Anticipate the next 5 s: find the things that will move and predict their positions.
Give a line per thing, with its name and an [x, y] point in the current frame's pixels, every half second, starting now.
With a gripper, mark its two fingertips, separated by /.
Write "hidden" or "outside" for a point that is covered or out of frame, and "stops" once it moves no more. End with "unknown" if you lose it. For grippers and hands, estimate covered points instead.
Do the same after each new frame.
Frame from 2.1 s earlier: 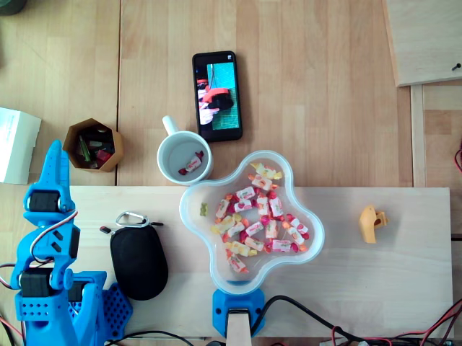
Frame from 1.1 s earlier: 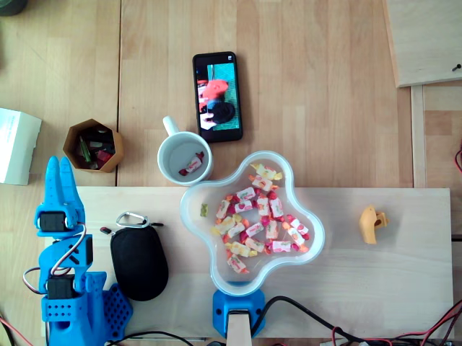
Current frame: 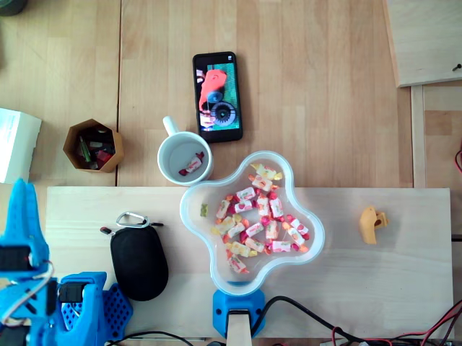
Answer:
gripper: [28, 175]/[22, 172] [66, 156]/[72, 148] [161, 170]/[172, 162] [218, 190]/[232, 181] [201, 155]/[208, 138] [174, 131]/[177, 113] [186, 140]/[189, 122] [219, 187]/[221, 168] [232, 195]/[231, 177] [242, 214]/[243, 197] [241, 215]/[243, 197]

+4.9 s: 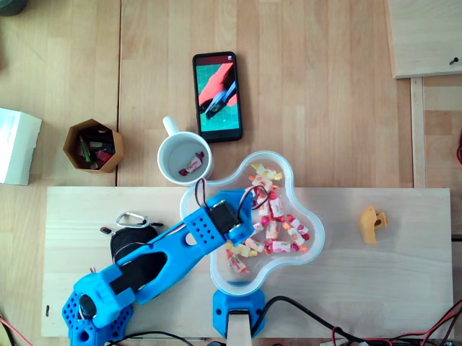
gripper: [242, 215]/[243, 197] [240, 216]/[241, 199] [240, 207]/[241, 191] [246, 204]/[246, 187] [238, 209]/[239, 192] [244, 212]/[245, 195] [242, 213]/[244, 197] [242, 214]/[243, 197] [242, 214]/[244, 197] [245, 218]/[246, 202] [244, 218]/[245, 202]

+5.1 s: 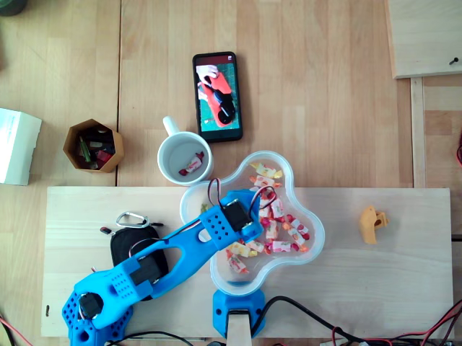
pink and white wrapped candy: hidden hidden hidden hidden hidden [245, 197] [215, 180] [166, 151] [141, 153] [146, 164] [166, 174]
gripper: [244, 218]/[246, 202] [245, 218]/[246, 208] [244, 219]/[244, 213] [246, 216]/[246, 210] [254, 209]/[255, 202] [258, 203]/[258, 196] [208, 165]/[208, 158] [160, 141]/[161, 135] [135, 165]/[135, 159] [159, 158]/[159, 153] [168, 180]/[170, 175]

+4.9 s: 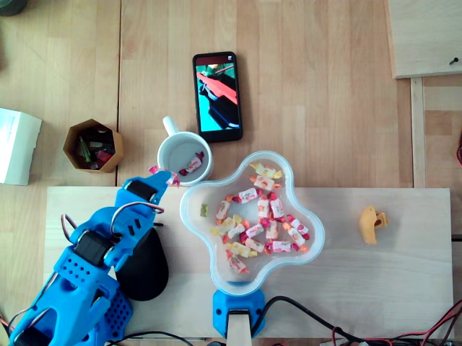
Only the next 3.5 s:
pink and white wrapped candy: [165, 176] [170, 167] [174, 164] [177, 161] [177, 161] [178, 161] [186, 161] [188, 161]
gripper: [168, 178]/[170, 173] [174, 169]/[175, 164] [178, 165]/[179, 161] [180, 163]/[182, 159] [181, 164]/[182, 160] [181, 164]/[182, 160] [181, 164]/[186, 152] [100, 140]/[95, 130]

